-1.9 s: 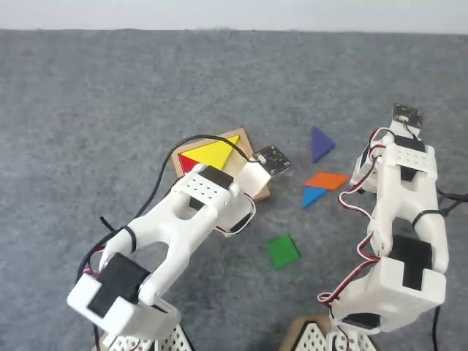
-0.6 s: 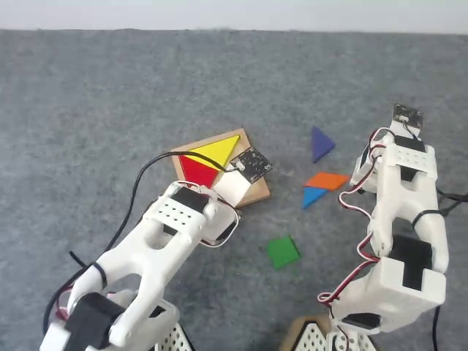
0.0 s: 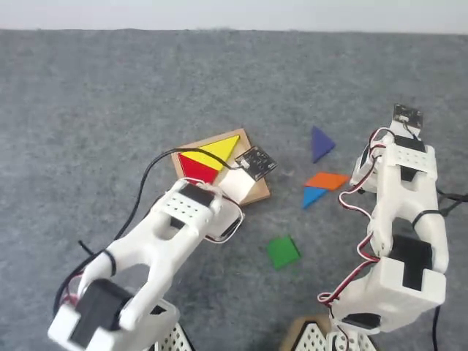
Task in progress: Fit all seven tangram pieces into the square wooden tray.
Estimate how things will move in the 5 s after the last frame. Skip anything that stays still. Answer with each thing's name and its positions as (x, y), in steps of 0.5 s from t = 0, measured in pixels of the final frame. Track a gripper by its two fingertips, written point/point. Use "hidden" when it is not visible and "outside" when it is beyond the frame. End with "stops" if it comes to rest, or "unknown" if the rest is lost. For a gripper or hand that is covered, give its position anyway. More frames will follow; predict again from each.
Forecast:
left gripper: (209, 222)/(220, 212) (211, 220)/(222, 211) (203, 213)/(213, 204) (206, 196)/(216, 187) (207, 192)/(217, 184) (205, 192)/(215, 182) (207, 190)/(216, 179) (212, 191)/(219, 178) (217, 191)/(222, 178) (216, 195)/(221, 181) (211, 201)/(217, 188)

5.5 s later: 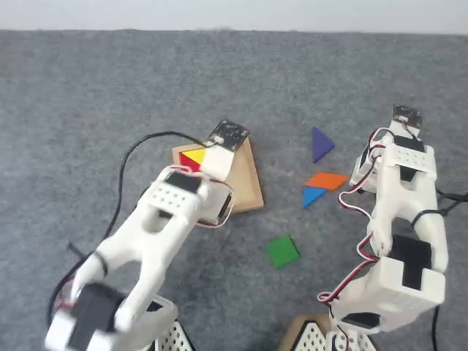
left gripper: (206, 207)/(213, 194) (168, 226)/(173, 212) (136, 241)/(140, 227) (130, 241)/(133, 227) stops
right gripper: (366, 189)/(369, 180) (349, 196)/(351, 186) (326, 210)/(325, 200) (287, 250)/(278, 240) (283, 260)/(271, 242) (284, 262)/(272, 239) (287, 263)/(273, 238) (286, 263)/(274, 237) (285, 262)/(274, 238) (285, 255)/(274, 232) (269, 236)/(255, 215)

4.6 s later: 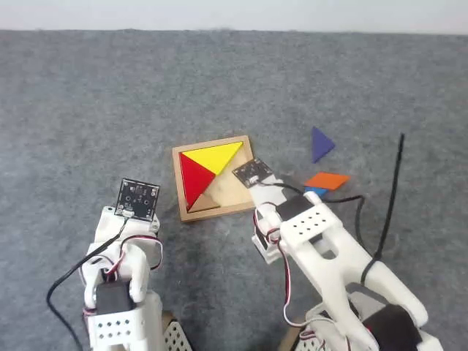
right gripper: (285, 254)/(273, 231) (265, 232)/(250, 211) (244, 210)/(226, 191) (232, 197)/(211, 179) (241, 191)/(219, 172) (265, 181)/(247, 161) (294, 183)/(285, 160) (323, 184)/(322, 159) (323, 176)/(320, 151) (322, 168)/(317, 144) (322, 161)/(315, 138)

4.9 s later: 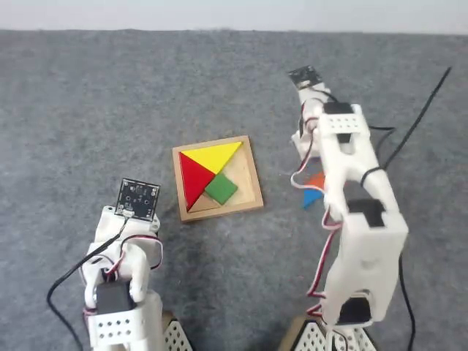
purple triangle: hidden hidden (322, 151) (322, 154) (322, 156) (324, 161) (328, 168) (328, 168) (328, 168) (313, 171) (274, 179)
orange parallelogram: (327, 181) (327, 181) (327, 181) (327, 181) (327, 181) (328, 184) (332, 189) stops
right gripper: (322, 162)/(314, 138) (325, 160)/(316, 138) (327, 160)/(318, 139) (327, 162)/(319, 142) (327, 164)/(320, 145) (327, 168)/(322, 149) (328, 175)/(325, 157) (328, 175)/(326, 158) (329, 175)/(327, 158) (313, 178)/(312, 161) (274, 185)/(271, 168)

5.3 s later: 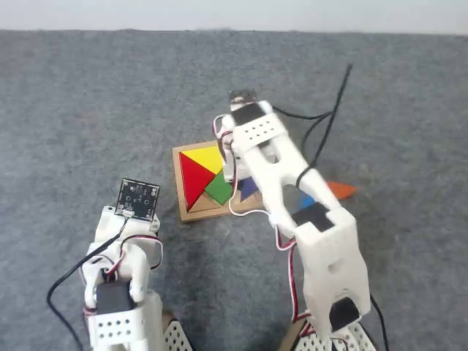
purple triangle: (250, 184) (245, 184) (244, 183) (244, 183) (244, 183) (244, 183) (244, 183) (241, 188) (239, 191) stops
right gripper: (250, 189)/(247, 172) (245, 189)/(242, 172) (239, 191)/(235, 170) (257, 170)/(253, 149) (286, 184)/(283, 163) (281, 182)/(277, 162) (276, 181)/(271, 162) (260, 189)/(254, 173) (278, 187)/(273, 173) (301, 197)/(296, 182) (308, 213)/(304, 199)

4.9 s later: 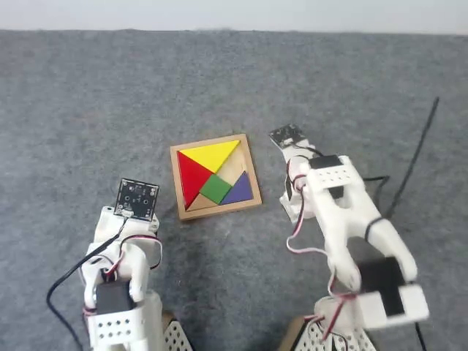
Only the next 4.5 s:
orange parallelogram: hidden hidden hidden (339, 190) (339, 192) (339, 202) (339, 202) (337, 196) (335, 197) (333, 198)
small blue triangle: hidden (312, 203) (324, 203) (323, 203) (323, 205) (322, 204) (322, 204) (319, 202) (317, 203) (316, 205)
right gripper: (308, 216)/(303, 201) (309, 203)/(312, 189) (319, 200)/(325, 186) (328, 196)/(323, 184) (338, 194)/(328, 183) (347, 195)/(335, 186) (358, 195)/(336, 189) (354, 205)/(329, 200) (348, 205)/(331, 195) (341, 205)/(333, 189)

